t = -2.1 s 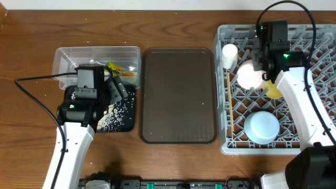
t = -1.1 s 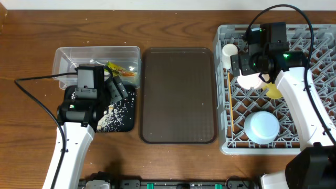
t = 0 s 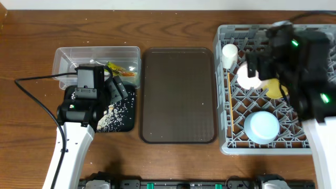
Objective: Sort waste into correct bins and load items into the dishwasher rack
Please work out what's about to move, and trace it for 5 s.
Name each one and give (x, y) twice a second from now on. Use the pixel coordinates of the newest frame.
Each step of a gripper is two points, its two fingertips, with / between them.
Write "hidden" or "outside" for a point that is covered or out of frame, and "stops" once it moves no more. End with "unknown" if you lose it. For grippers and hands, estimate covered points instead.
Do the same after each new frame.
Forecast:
robot's right gripper: (248, 54)/(282, 48) (275, 86)/(321, 78) (263, 130)/(304, 120) (246, 108)/(280, 99) (238, 107)/(268, 99) (236, 111)/(264, 105) (236, 111)/(264, 105) (242, 108)/(271, 106) stops

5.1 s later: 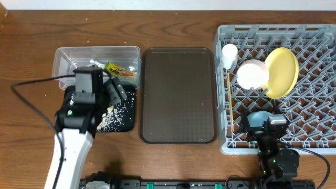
robot's left gripper: (96, 95)/(119, 85) (89, 113)/(113, 104) (95, 129)/(116, 120) (90, 105)/(111, 100) (90, 110)/(110, 103) (92, 108)/(116, 105) (91, 107)/(117, 107) (94, 106)/(121, 108) stops

